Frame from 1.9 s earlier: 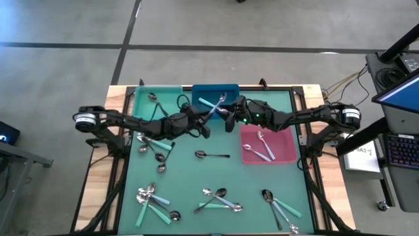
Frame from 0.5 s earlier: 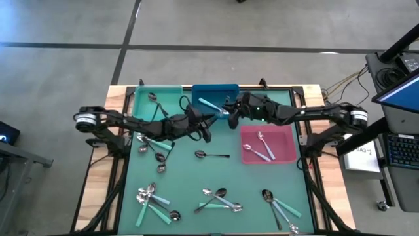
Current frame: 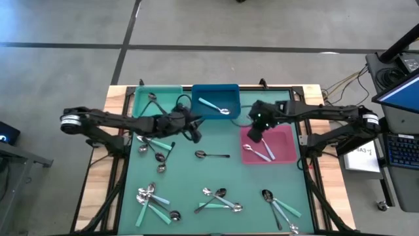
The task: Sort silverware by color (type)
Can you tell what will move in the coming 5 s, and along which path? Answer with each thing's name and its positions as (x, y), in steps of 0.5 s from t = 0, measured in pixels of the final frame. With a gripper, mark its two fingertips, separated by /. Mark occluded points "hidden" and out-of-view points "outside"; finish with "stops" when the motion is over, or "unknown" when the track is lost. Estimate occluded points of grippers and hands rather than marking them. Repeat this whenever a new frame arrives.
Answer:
mint-handled spoon: (154, 142) (154, 142) (154, 142) (154, 142) (153, 142) (151, 143) (153, 142) (162, 128) (172, 116) (181, 105) (193, 97)
dark metal spoon: (153, 149) (153, 149) (153, 149) (153, 149) (153, 150) (153, 151) (154, 151) (159, 147) (161, 146) stops
robot's left gripper: (202, 117)/(203, 120) (163, 135)/(165, 137) (163, 143)/(164, 146) (163, 144)/(164, 147) (164, 143)/(164, 147) (165, 141)/(165, 146) (165, 142)/(166, 144) (177, 124)/(178, 125) (170, 107)/(172, 109) (185, 95)/(187, 96) (204, 86)/(206, 88)
robot's right gripper: (253, 128)/(253, 128) (258, 139)/(260, 137) (257, 141)/(260, 136) (257, 141)/(260, 136) (257, 141)/(260, 136) (257, 141)/(260, 136) (257, 141)/(259, 136) (257, 141)/(260, 136) (258, 137)/(260, 132) (254, 132)/(256, 128) (250, 131)/(252, 127)

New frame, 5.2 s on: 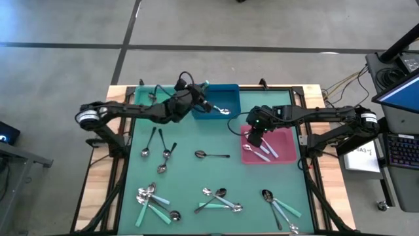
mint-handled spoon: (198, 94) (217, 104) (220, 107) stops
dark metal spoon: (164, 144) (164, 144) (164, 144) (164, 144) (164, 144) (160, 143) (170, 127) (162, 99) (162, 102) (162, 108) (163, 116)
dark metal spoon: (149, 142) (149, 142) (149, 142) (149, 142) (149, 142) (149, 142) (149, 142) (149, 142) (149, 142) (148, 148) (147, 155)
translucent green tray: (158, 103) (158, 103) (158, 103) (158, 103) (158, 103) (158, 103) (158, 103) (158, 103) (158, 103) (161, 108) (164, 114)
robot's left gripper: (206, 84)/(207, 86) (208, 84)/(214, 89) (187, 116)/(192, 120) (163, 139)/(168, 141) (160, 143)/(165, 144) (160, 144)/(160, 144) (172, 128)/(172, 128) (160, 98)/(160, 98) (156, 98)/(158, 99) (170, 127)/(173, 129) (170, 119)/(173, 122)

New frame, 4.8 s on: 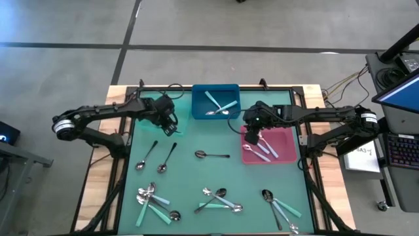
dark metal spoon: (162, 112) (165, 121) (166, 127) (164, 118) (162, 109) stops
dark metal spoon: (147, 155) (147, 155) (147, 155) (147, 155) (147, 155) (147, 155) (147, 156) (148, 157) (149, 157) (161, 146) (169, 112)
translucent green tray: (164, 113) (164, 114) (163, 113) (163, 109) (163, 104) stops
robot's left gripper: (168, 122)/(171, 125) (171, 131)/(173, 134) (164, 136)/(167, 139) (163, 126)/(167, 128) (163, 117)/(166, 119) (149, 140)/(153, 143) (146, 153)/(150, 156) (145, 153)/(149, 156) (149, 156)/(149, 156) (165, 148)/(165, 148) (173, 108)/(173, 109)

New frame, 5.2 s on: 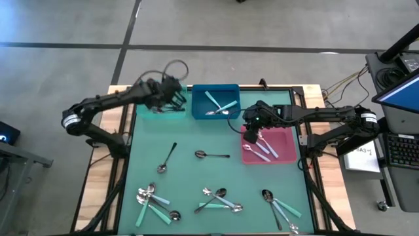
dark metal spoon: (170, 94) (165, 97) (162, 100) stops
dark metal spoon: (167, 158) (167, 158) (167, 158) (167, 158) (167, 158) (167, 158) (166, 158) (166, 157) (168, 144) (162, 107) (162, 102)
robot's left gripper: (169, 93)/(169, 93) (159, 92)/(159, 92) (160, 96)/(161, 97) (168, 99)/(171, 101) (179, 130)/(181, 134) (168, 154)/(171, 157) (164, 156)/(171, 161) (165, 155)/(166, 156) (170, 142)/(170, 142) (168, 104)/(168, 104) (159, 95)/(161, 96)

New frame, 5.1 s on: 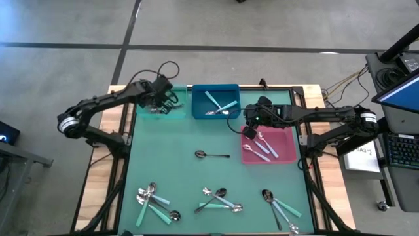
dark metal spoon: (165, 209) (165, 209) (165, 209) (165, 209) (165, 209) (165, 209) (168, 203) (173, 175) (171, 120) (166, 100) (168, 101)
robot's left gripper: (159, 97)/(162, 99) (172, 133)/(175, 137) (160, 165)/(163, 169) (160, 198)/(160, 203) (161, 205)/(160, 211) (161, 205)/(160, 209) (163, 206)/(163, 207) (171, 175)/(171, 175) (166, 115)/(166, 115) (159, 98)/(160, 99) (167, 110)/(170, 114)

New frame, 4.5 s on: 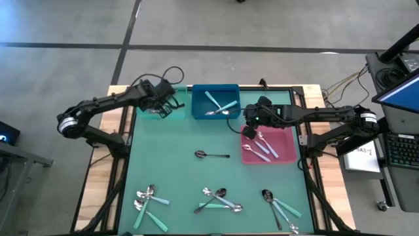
lavender-handled spoon: (153, 198) (153, 198) (153, 198) (153, 198) (153, 198) (154, 198) (155, 197) (160, 183) (168, 163) (176, 143) (192, 134)
mint-handled spoon: (144, 206) (144, 206) (144, 206) (144, 206) (145, 207) (150, 209) (152, 206) stops
mint-handled spoon: (151, 216) (151, 216) (151, 216) (151, 216) (152, 216) (160, 217) stops
robot's left gripper: (159, 98)/(160, 99) (167, 110)/(170, 114) (167, 160)/(170, 165) (153, 195)/(153, 202) (156, 195)/(156, 202) (158, 198)/(158, 199) (158, 195)/(158, 196) (163, 191)/(163, 191) (170, 163)/(171, 163) (177, 139)/(177, 139) (193, 133)/(194, 133)
robot's right gripper: (245, 118)/(247, 114) (245, 118)/(247, 114) (245, 118)/(247, 114) (245, 118)/(247, 114) (245, 118)/(247, 114) (245, 118)/(247, 114) (245, 118)/(247, 114) (245, 118)/(247, 114) (242, 116)/(245, 113) (231, 112)/(234, 109) (213, 123)/(214, 121)

